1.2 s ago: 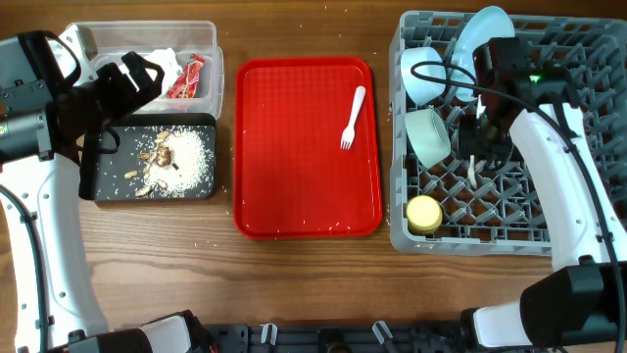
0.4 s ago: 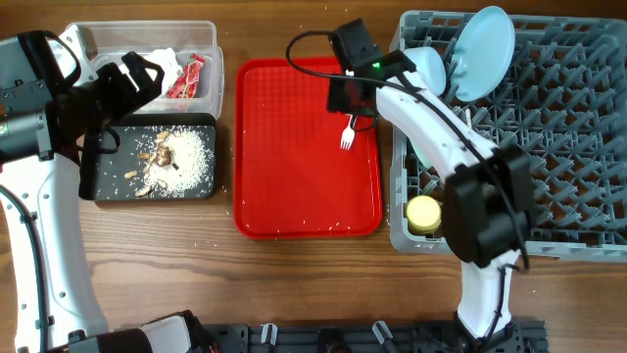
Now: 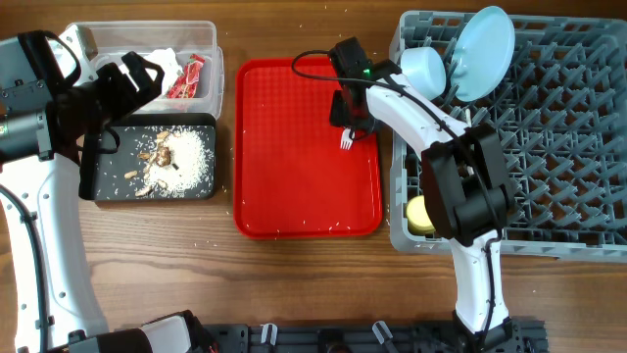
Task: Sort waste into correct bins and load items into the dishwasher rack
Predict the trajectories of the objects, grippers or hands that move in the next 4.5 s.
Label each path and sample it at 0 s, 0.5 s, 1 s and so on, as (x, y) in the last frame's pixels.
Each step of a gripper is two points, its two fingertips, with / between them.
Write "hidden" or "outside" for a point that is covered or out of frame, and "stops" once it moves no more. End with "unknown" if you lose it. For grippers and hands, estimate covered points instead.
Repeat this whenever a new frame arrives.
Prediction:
white plastic fork: (353, 118) hidden hidden (458, 176) stops
robot's left gripper: (120, 97)/(161, 71) (120, 97)/(161, 71) (120, 97)/(161, 71) (120, 97)/(161, 71) (120, 97)/(161, 71) (120, 97)/(161, 71) (120, 97)/(161, 71) (120, 97)/(161, 71) (141, 115)/(198, 120) (164, 184)/(216, 189)
robot's right gripper: (342, 120)/(360, 124) (345, 121)/(347, 121) (499, 116)/(501, 116) (474, 151)/(499, 156) (462, 141)/(525, 144) (445, 143)/(507, 130) (424, 189)/(476, 174) stops

